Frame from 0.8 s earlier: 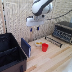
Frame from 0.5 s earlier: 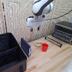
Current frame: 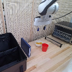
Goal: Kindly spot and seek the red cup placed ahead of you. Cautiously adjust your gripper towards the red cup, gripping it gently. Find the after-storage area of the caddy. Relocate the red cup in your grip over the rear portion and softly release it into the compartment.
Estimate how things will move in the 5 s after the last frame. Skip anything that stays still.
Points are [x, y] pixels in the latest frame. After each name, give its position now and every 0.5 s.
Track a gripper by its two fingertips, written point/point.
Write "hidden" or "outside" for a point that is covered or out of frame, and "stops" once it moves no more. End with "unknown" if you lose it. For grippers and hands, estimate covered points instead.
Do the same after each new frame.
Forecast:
red cup: [45, 47] [45, 47] [45, 47] [45, 47] [45, 47] [45, 47] [45, 47] [46, 45] [47, 40] [45, 32] [39, 25]
white gripper with blue fingertips: [38, 31]/[44, 30] [43, 33]/[50, 32] [44, 36]/[51, 35] [44, 41]/[51, 39] [45, 44]/[51, 43] [45, 48]/[51, 47] [46, 48]/[49, 48] [48, 46]/[49, 46] [49, 41]/[50, 41] [48, 33]/[49, 33] [42, 27]/[43, 27]

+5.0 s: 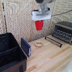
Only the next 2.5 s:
red cup: [39, 25] [31, 22] [23, 25] [15, 28] [8, 32] [7, 35]
white gripper with blue fingertips: [42, 27]/[43, 27] [34, 24]/[35, 24] [26, 26]/[27, 26] [18, 30]/[19, 30] [11, 34]/[13, 34] [10, 37]/[12, 37]

